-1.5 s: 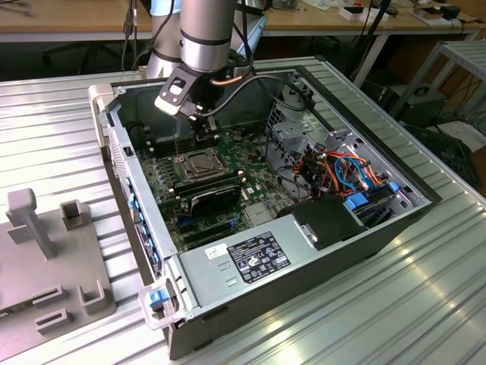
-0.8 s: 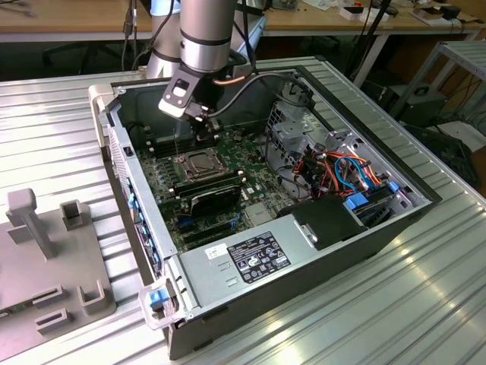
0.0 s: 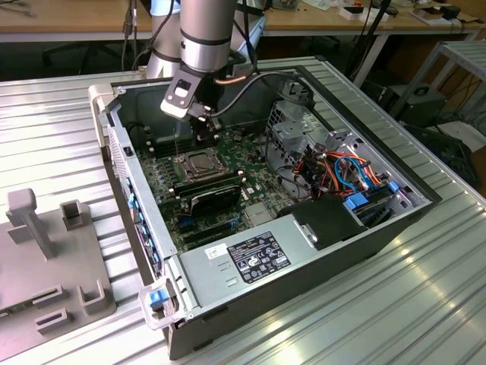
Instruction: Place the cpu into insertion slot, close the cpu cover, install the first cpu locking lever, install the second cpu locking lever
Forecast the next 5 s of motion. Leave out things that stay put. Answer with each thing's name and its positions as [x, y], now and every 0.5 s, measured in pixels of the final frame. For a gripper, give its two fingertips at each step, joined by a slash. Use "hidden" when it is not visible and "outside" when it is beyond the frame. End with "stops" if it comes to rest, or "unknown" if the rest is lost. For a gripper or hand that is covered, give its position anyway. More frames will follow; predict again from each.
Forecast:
gripper: [200, 143]/[199, 143] [200, 141]/[200, 141] [200, 138]/[200, 138] [200, 137]/[200, 137] [199, 137]/[198, 137] [196, 138]/[196, 138] [194, 139]/[194, 139] [192, 141]/[192, 140] [190, 142]/[189, 142] stops

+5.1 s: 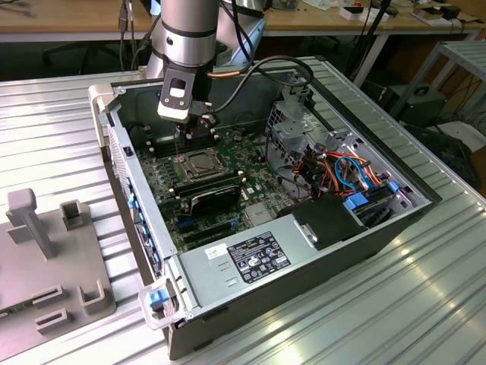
gripper: [188, 143]/[187, 143] [188, 143]/[187, 143] [187, 143]/[187, 143] [183, 144]/[183, 144] [179, 145]/[179, 145] [178, 146]/[177, 146] [177, 147]/[177, 147] [176, 147]/[176, 147] stops

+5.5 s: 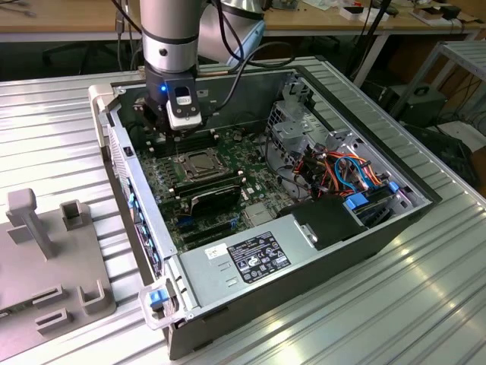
gripper: [173, 146]/[173, 146] [172, 145]/[172, 145] [172, 145]/[171, 145] [171, 145]/[171, 145] [171, 145]/[171, 145] [171, 145]/[171, 145] [171, 144]/[171, 144] [170, 142]/[169, 142] [169, 140]/[168, 140] stops

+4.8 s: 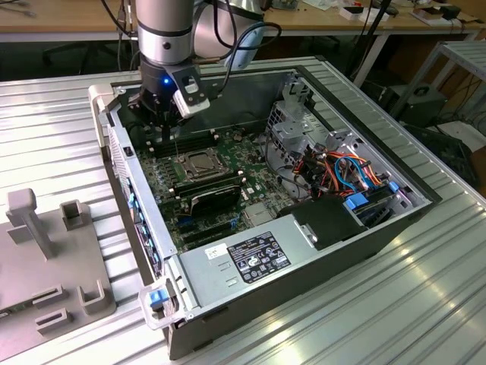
metal CPU locking lever: [176, 144] [176, 144] [181, 145] [190, 145] stops
gripper: [167, 138]/[167, 138] [168, 138]/[168, 138] [173, 138]/[173, 138] [183, 136]/[183, 136] [184, 138]/[184, 138] [188, 139]/[187, 139] [190, 139]/[190, 139] stops

